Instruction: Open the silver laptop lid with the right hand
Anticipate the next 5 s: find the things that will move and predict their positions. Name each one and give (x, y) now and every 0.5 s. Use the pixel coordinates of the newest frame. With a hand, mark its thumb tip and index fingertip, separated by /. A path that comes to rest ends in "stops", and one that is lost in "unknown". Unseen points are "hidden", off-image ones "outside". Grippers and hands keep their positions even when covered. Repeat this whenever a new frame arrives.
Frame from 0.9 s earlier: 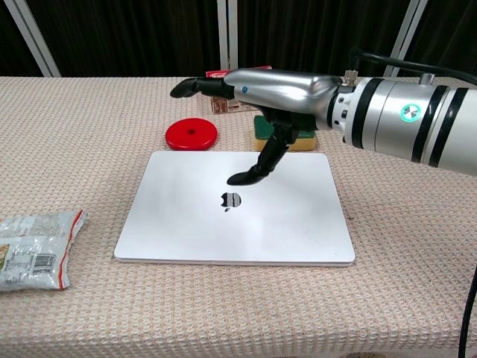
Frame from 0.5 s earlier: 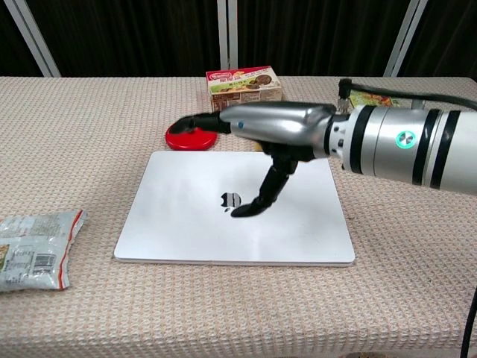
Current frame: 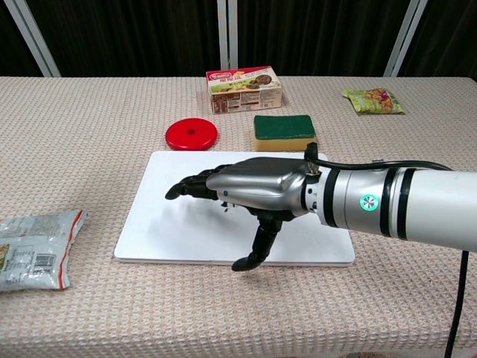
silver laptop: (236, 207) (236, 207) (232, 192) (231, 176) (228, 165) (225, 161) (225, 160) (227, 161) (231, 150) (235, 132) (238, 116)
red round disc: (192, 134) (192, 134) (194, 125) (196, 115) (196, 109) (197, 107) (197, 106) (197, 106) hidden hidden hidden
green and yellow sponge: (284, 133) (284, 133) (285, 127) (284, 120) hidden hidden hidden (283, 115) hidden hidden hidden
left robot hand: outside outside outside (0, 220)/(24, 157) (32, 224)/(65, 165) (77, 226)/(117, 172) (112, 226)/(152, 175) (126, 230)/(167, 186) (128, 234)/(168, 191) (127, 236)/(168, 194) (123, 236)/(165, 194)
right robot hand: (232, 268)/(165, 197) (236, 267)/(177, 198) (228, 239)/(176, 180) (225, 205)/(179, 150) (221, 180)/(178, 124) (217, 170)/(175, 112) (214, 162)/(175, 104) (216, 148)/(182, 88) (233, 114)/(206, 52) (258, 74)/(241, 15) (291, 37)/(280, 0)

